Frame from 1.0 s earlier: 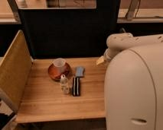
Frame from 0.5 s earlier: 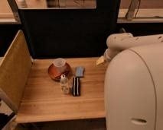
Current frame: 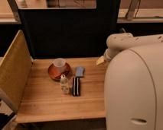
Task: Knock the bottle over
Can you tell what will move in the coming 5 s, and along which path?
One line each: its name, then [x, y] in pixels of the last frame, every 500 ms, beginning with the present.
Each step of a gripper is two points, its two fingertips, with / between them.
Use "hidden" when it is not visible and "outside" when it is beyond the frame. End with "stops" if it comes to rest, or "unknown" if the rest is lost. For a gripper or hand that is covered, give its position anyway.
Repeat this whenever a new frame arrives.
small clear plastic bottle: [65, 85] [65, 85] [65, 85] [65, 85] [65, 85] [65, 85] [65, 85] [65, 85] [65, 85] [65, 84] [65, 81]
robot's right gripper: [98, 66]/[115, 64] [98, 66]/[115, 64] [102, 66]/[110, 65] [104, 70]/[105, 70] [93, 82]/[94, 81] [76, 90]/[77, 89] [75, 91]/[76, 90] [76, 98]/[77, 98] [67, 100]/[68, 100] [59, 95]/[60, 95] [67, 75]/[68, 75]

